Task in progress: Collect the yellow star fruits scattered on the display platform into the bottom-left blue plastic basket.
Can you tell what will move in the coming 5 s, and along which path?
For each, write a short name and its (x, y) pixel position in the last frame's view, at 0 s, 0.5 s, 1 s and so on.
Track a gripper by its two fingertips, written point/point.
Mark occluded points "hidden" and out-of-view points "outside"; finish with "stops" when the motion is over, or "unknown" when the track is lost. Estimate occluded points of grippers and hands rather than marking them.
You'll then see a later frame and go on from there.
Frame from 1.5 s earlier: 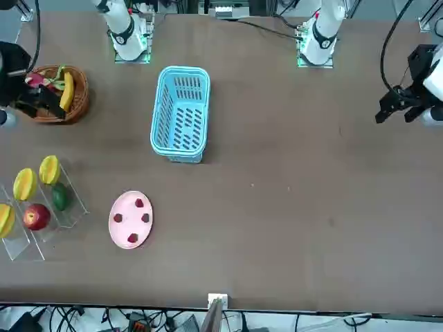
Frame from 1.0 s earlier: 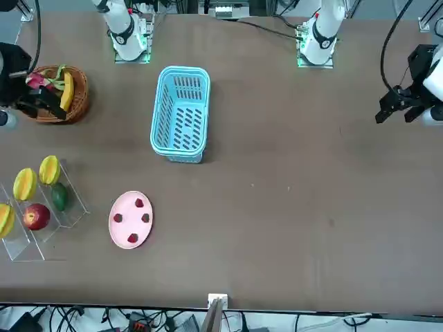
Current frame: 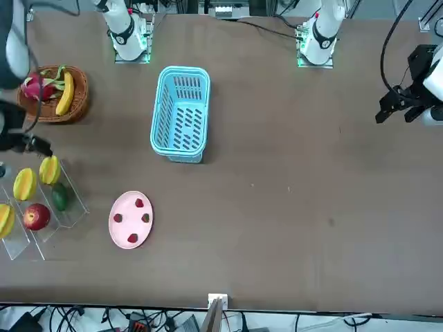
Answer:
left gripper: (52, 154)/(32, 150) outside outside outside outside (1, 218)/(0, 213) (3, 219)/(0, 214) (5, 221)/(1, 215) (6, 223)/(1, 217) (3, 222)/(1, 218) (2, 220)/(0, 217)

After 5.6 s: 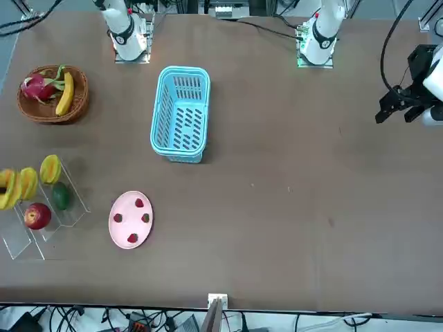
yellow star fruit: (8, 189) (69, 156) (128, 131) (165, 113) (174, 122) (184, 130) stops
left gripper: (6, 191)/(3, 188) (67, 160)/(63, 154) (131, 132)/(125, 129) (165, 111)/(157, 115) (148, 121)/(135, 119) (130, 132)/(113, 123) (83, 145)/(64, 137) (46, 156)/(31, 150) (33, 165)/(21, 159) (29, 174)/(18, 167) (31, 179)/(21, 171)

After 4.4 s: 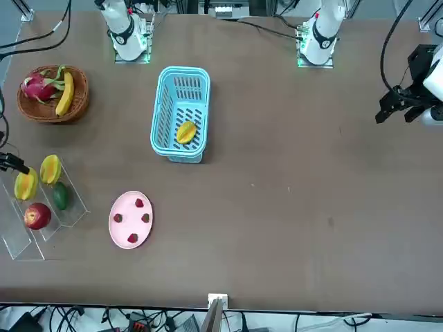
yellow star fruit: (26, 184) (26, 184) (26, 184) (26, 184) (26, 184) (26, 184) (26, 184) (26, 178) (38, 154) (87, 132) (140, 113)
left gripper: (28, 172)/(17, 166) (30, 177)/(20, 170) (33, 183)/(23, 174) (32, 184)/(23, 176) (31, 185)/(23, 177) (30, 186)/(22, 178) (28, 188)/(22, 180) (27, 183)/(21, 176) (38, 160)/(33, 155) (87, 139)/(81, 134) (139, 122)/(136, 116)

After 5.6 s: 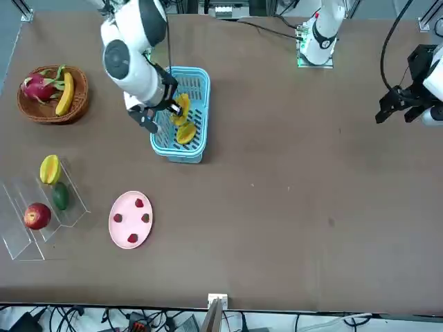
yellow star fruit: (186, 132) (188, 138) (191, 142) stops
yellow star fruit: (180, 109) (186, 128) stops
left gripper: (182, 113)/(177, 108) (165, 125)/(153, 117) (112, 139)/(97, 131) (61, 148)/(45, 141) (28, 156)/(15, 150) (40, 170)/(29, 163) (46, 172)/(36, 164) (49, 170)/(41, 163) (53, 169)/(46, 162) stops

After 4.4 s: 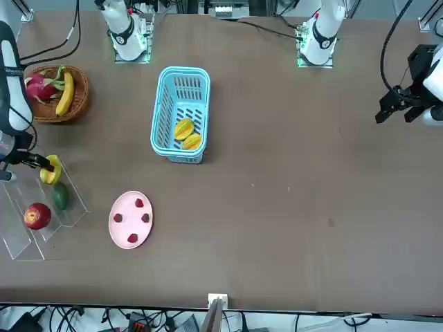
yellow star fruit: (51, 169) (50, 169) (49, 169) (49, 169) (52, 164) (62, 152) (123, 131) (165, 109) (174, 112) (183, 115) (186, 116)
left gripper: (54, 170)/(47, 163) (53, 170)/(47, 163) (52, 169)/(47, 163) (51, 169)/(47, 163) (54, 164)/(49, 159) (64, 154)/(59, 150) (125, 136)/(119, 130) (172, 111)/(165, 107) (166, 112)/(156, 104) (161, 112)/(148, 102) (105, 112)/(84, 102)

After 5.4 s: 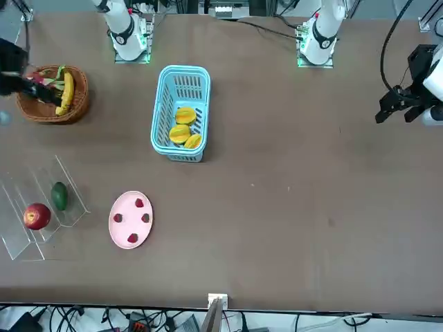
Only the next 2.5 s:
left gripper: (61, 104)/(38, 95) (49, 95)/(24, 90) (49, 90)/(19, 89) (51, 76)/(18, 76) (54, 77)/(22, 78) (55, 82)/(24, 82)

